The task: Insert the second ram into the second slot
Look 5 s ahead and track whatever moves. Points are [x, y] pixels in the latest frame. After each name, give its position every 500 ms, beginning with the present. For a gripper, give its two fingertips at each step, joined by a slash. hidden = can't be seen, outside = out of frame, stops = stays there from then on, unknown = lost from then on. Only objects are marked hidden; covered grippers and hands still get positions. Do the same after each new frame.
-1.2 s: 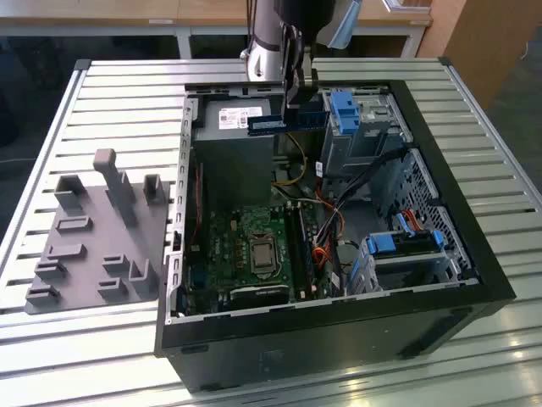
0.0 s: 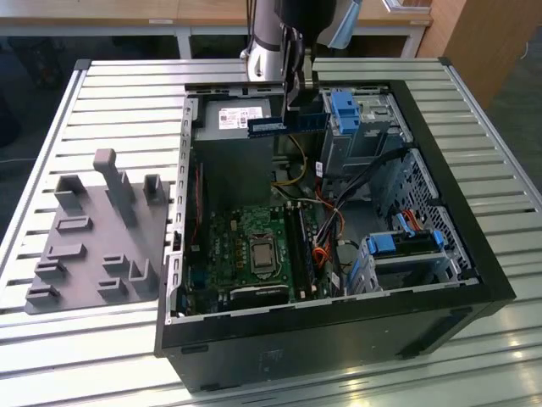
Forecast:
blue RAM stick: [289, 125] [289, 126] [289, 127] [289, 127] [290, 128] [290, 129] [290, 130] [290, 131] [290, 139] stops
black two-finger gripper: [290, 125]/[290, 122] [291, 126]/[291, 123] [291, 127]/[291, 124] [291, 128]/[291, 125] [291, 129]/[291, 126] [292, 130]/[292, 127] [292, 131]/[292, 128] [292, 131]/[292, 128] [293, 141]/[293, 137] stops

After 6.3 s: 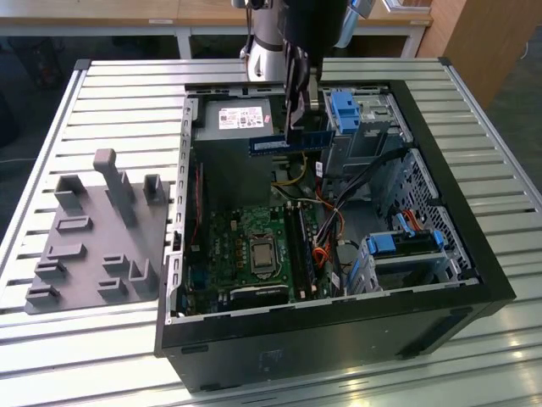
blue RAM stick: [291, 143] [292, 144] [292, 146] [292, 147] [292, 148] [293, 148] [293, 151] [294, 155] stops
black two-finger gripper: [294, 145]/[294, 142] [294, 146]/[294, 143] [294, 147]/[294, 144] [295, 148]/[295, 145] [295, 149]/[295, 146] [295, 149]/[295, 146] [295, 153]/[295, 149] [296, 156]/[296, 153] stops

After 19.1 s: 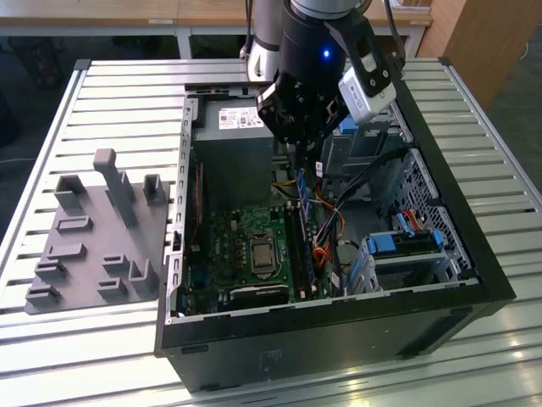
black two-finger gripper: [296, 168]/[301, 167] [296, 169]/[301, 168] [296, 170]/[300, 169] [296, 172]/[300, 171] [296, 172]/[300, 172] [296, 173]/[300, 173] [296, 176]/[300, 175] stops

